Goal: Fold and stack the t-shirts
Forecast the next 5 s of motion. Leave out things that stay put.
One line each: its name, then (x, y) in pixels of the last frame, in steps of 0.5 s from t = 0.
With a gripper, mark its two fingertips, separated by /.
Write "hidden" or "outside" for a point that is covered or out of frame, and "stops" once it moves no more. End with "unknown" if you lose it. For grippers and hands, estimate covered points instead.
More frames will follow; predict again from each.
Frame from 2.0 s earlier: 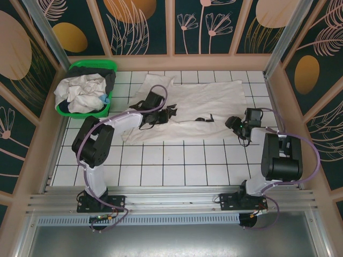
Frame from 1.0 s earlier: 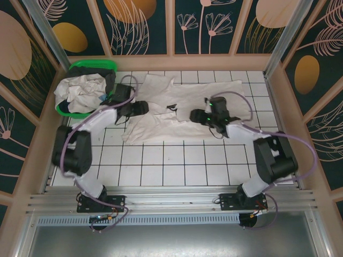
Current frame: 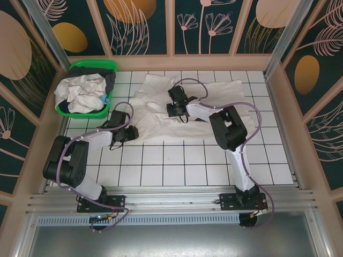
white t-shirt with black print: (188, 111) (188, 111) (188, 111) (187, 112) (184, 113) (182, 114) (182, 114) (182, 114) (182, 114) (182, 114) (180, 116)
robot's left gripper: (131, 134)/(136, 133) (131, 135)/(134, 135) (131, 135)/(134, 135) (130, 136)/(133, 135) (126, 137)/(128, 136) (123, 135)/(130, 132) (128, 131)/(133, 129) (127, 131)/(132, 129) (127, 123)/(134, 120) (128, 136)/(134, 134) (121, 141)/(129, 137)
robot's right gripper: (172, 111)/(173, 111) (180, 106)/(180, 106) (184, 105)/(191, 106) (158, 108)/(166, 106) (169, 102)/(177, 100) (171, 114)/(178, 113) (174, 115)/(174, 115) (179, 116)/(183, 116) (192, 127)/(198, 128) (211, 136)/(219, 139) (228, 136)/(236, 142)

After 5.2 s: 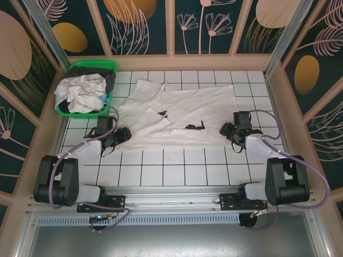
white t-shirt with black print: (179, 117) (180, 119) (180, 120) (180, 120) (180, 121) (180, 121) (180, 120) (180, 124) (180, 129) stops
robot's left gripper: (120, 138)/(128, 134) (121, 145)/(128, 141) (118, 120)/(128, 115) (132, 81)/(140, 79) (135, 84)/(142, 82) (143, 84)/(143, 84) (142, 78)/(142, 78) (129, 87)/(129, 87) (123, 110)/(123, 110) stops
robot's right gripper: (224, 130)/(233, 136) (227, 140)/(235, 146) (230, 115)/(239, 122) (229, 91)/(239, 95) (231, 86)/(240, 89) (230, 87)/(236, 89) (232, 88)/(232, 88) (240, 99)/(240, 99) (248, 108)/(248, 109) (236, 110)/(240, 111) (237, 113)/(241, 115)

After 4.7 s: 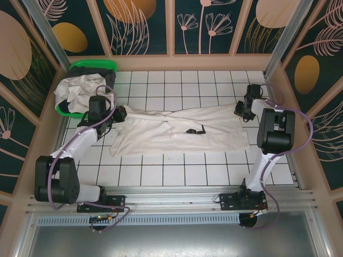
robot's left gripper: (124, 110)/(124, 110) (125, 110)/(125, 110) (125, 108)/(125, 108) (124, 102)/(124, 102) (124, 121)/(124, 121) (123, 122)/(124, 122) (124, 131)/(125, 131) (124, 124)/(129, 123) (148, 125)/(153, 126) (149, 130)/(156, 131) (152, 122)/(157, 124)
robot's right gripper: (238, 112)/(242, 114) (237, 114)/(241, 116) (239, 115)/(239, 115) (243, 111)/(243, 111) (244, 126)/(244, 126) (246, 125)/(246, 125) (245, 128)/(246, 129) (220, 119)/(225, 120) (209, 129)/(213, 131) stops

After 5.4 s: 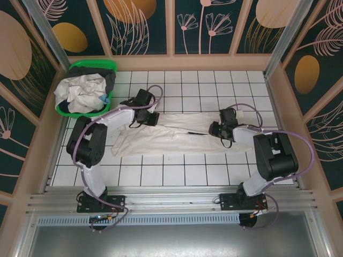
white t-shirt with black print: (182, 133) (182, 133) (182, 134) (183, 134) (187, 134) (190, 133) (191, 133) (190, 134) (182, 132) (176, 132) (176, 132)
robot's left gripper: (155, 121)/(155, 121) (159, 136)/(159, 136) (164, 139)/(170, 138) (147, 132)/(155, 130) (137, 148)/(147, 146) (149, 128)/(158, 126) (163, 90)/(172, 89) (164, 94)/(173, 93) (176, 87)/(184, 86) (170, 81)/(178, 81) (148, 164)/(156, 164)
robot's right gripper: (212, 130)/(216, 131) (212, 130)/(216, 131) (212, 130)/(216, 131) (208, 127)/(212, 128) (221, 127)/(225, 128) (217, 124)/(222, 126) (203, 142)/(210, 144) (194, 137)/(201, 138) (170, 148)/(177, 148) (193, 157)/(201, 158) (202, 171)/(209, 172)

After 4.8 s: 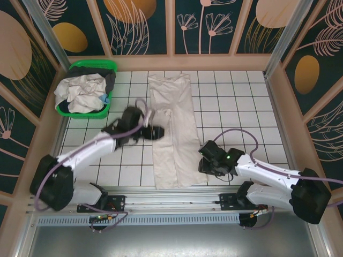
white t-shirt with black print: (176, 132) (176, 132) (176, 132) (176, 132) (176, 132) (176, 132) (176, 132) (175, 127) (174, 114) (173, 111) (174, 110)
robot's left gripper: (154, 130)/(163, 131) (151, 176)/(159, 176) (153, 181)/(161, 181) (154, 182)/(162, 182) (156, 182)/(162, 182) (158, 185)/(167, 186) (157, 187)/(164, 188) (159, 163)/(159, 163) (151, 127)/(151, 127) (155, 117)/(155, 117) (154, 110)/(159, 110)
robot's right gripper: (202, 168)/(210, 169) (205, 174)/(208, 175) (208, 180)/(211, 181) (203, 177)/(209, 178) (204, 180)/(206, 180) (204, 179)/(204, 179) (204, 178)/(204, 178) (201, 158)/(201, 158) (197, 122)/(197, 122) (194, 113)/(194, 113) (192, 110)/(197, 110)

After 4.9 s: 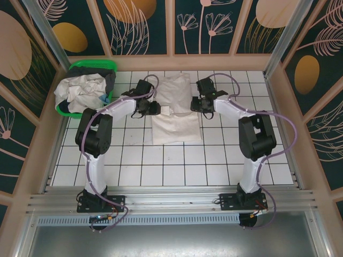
white t-shirt with black print: (174, 110) (174, 110) (174, 110) (174, 110) (175, 114) (176, 115) (176, 115) (176, 115) (175, 116) (174, 119) (175, 116)
robot's left gripper: (153, 111)/(158, 111) (154, 103)/(159, 103) (146, 111)/(152, 111) (153, 112)/(159, 111) (149, 112)/(156, 112) (144, 140)/(151, 140) (149, 140)/(155, 140) (148, 145)/(154, 145) (152, 143)/(153, 143) (150, 134)/(150, 134) (151, 105)/(151, 105)
robot's right gripper: (194, 107)/(198, 108) (175, 121)/(179, 121) (174, 106)/(179, 106) (183, 112)/(187, 112) (187, 134)/(192, 134) (193, 140)/(200, 141) (191, 148)/(198, 149) (192, 149)/(195, 149) (192, 149)/(192, 149) (190, 140)/(190, 140) (193, 115)/(193, 115)

